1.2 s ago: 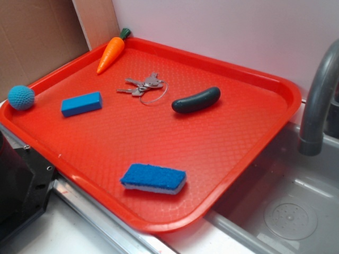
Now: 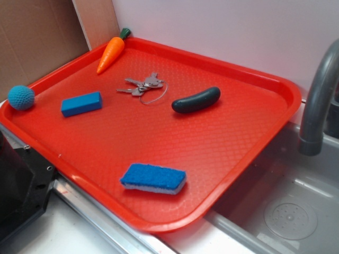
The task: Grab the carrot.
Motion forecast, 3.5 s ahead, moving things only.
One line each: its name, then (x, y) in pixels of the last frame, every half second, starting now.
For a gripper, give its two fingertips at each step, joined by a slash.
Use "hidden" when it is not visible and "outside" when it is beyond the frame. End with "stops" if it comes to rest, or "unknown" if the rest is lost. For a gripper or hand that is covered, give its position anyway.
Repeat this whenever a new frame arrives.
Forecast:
orange toy carrot: (113, 51) (113, 51) (113, 51) (113, 51) (113, 51) (112, 51) (108, 51) (92, 24)
robot's right gripper: outside outside (64, 3)/(97, 7) (82, 42)/(112, 48) (88, 53)/(116, 59) (89, 60)/(112, 64) (89, 63)/(105, 65) (81, 45)/(98, 46)

